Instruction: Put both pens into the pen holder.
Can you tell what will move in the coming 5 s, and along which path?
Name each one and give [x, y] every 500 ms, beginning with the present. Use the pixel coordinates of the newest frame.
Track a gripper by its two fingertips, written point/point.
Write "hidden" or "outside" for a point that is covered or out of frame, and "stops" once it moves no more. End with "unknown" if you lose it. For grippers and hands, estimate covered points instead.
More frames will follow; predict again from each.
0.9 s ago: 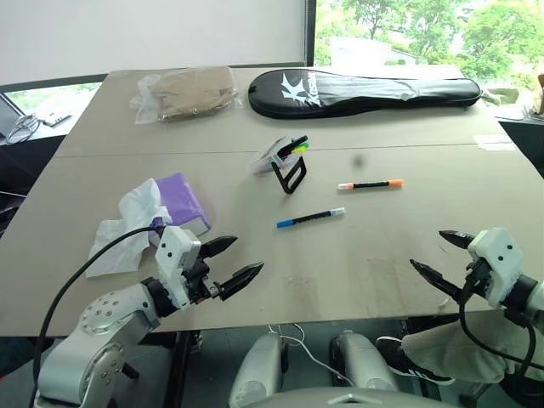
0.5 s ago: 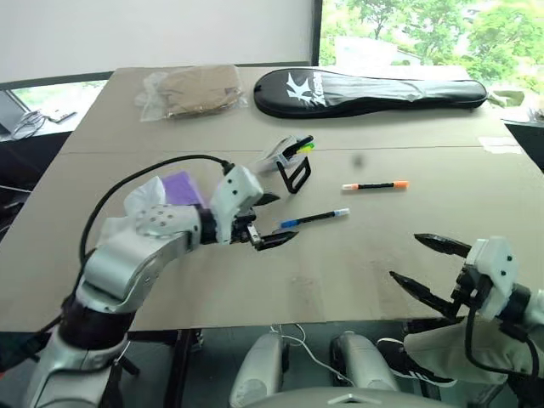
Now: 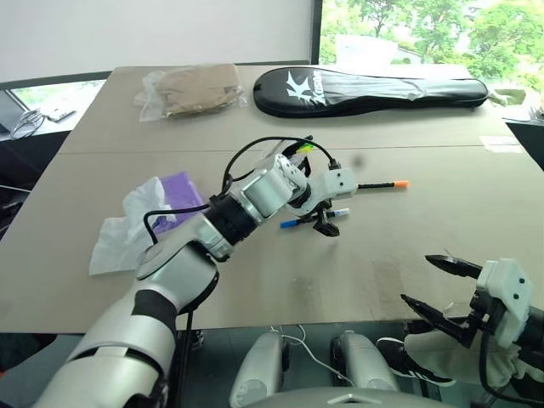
black pen with blue ends: [314, 218] [328, 231] [334, 85] [330, 122] hidden hidden [287, 151] hidden [281, 150] [289, 150] [288, 151]
black pen with orange ends: [376, 185] [376, 185] [380, 185] [380, 185] [380, 185] [380, 185] [378, 185] [374, 184] [371, 184] [391, 184] [370, 189]
left gripper: [318, 212]/[328, 232] [326, 225]/[332, 233] [344, 66]/[349, 73] [345, 110]/[349, 117] [354, 132]/[364, 143] [362, 154]/[378, 168] [365, 176]/[378, 193] [354, 171]/[365, 190] [329, 173]/[350, 205] [319, 183]/[341, 202] [349, 180]/[359, 187]
right gripper: [425, 257]/[400, 295] [430, 258]/[403, 296] [440, 181]/[399, 214] [426, 178]/[390, 216] [437, 189]/[399, 222] [448, 199]/[408, 229] [447, 203]/[411, 225] [413, 190]/[396, 202] [385, 180]/[384, 184] [400, 189]/[399, 193] [376, 203]/[373, 208]

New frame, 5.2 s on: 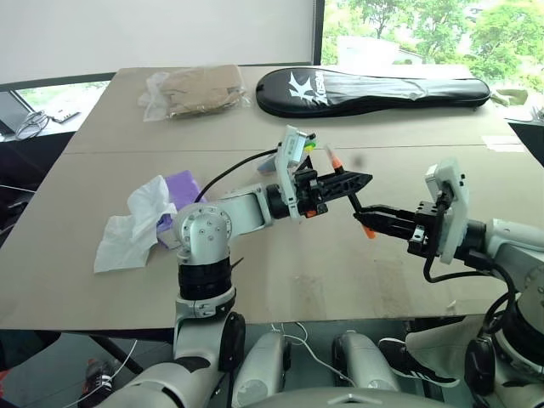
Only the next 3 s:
black pen with orange ends: [350, 192] [337, 171] [317, 147] hidden hidden hidden [284, 156]
left gripper: [371, 175]/[373, 178] [351, 158]/[354, 161] [327, 138]/[331, 143] [313, 138]/[317, 144] [300, 142]/[305, 149] [290, 153]/[302, 166] [259, 201]/[276, 215]
right gripper: [356, 210]/[353, 215] [379, 191]/[365, 206] [407, 169]/[379, 196] [411, 163]/[380, 195] [406, 163]/[376, 198] [405, 174]/[377, 212] [429, 205]/[401, 234]

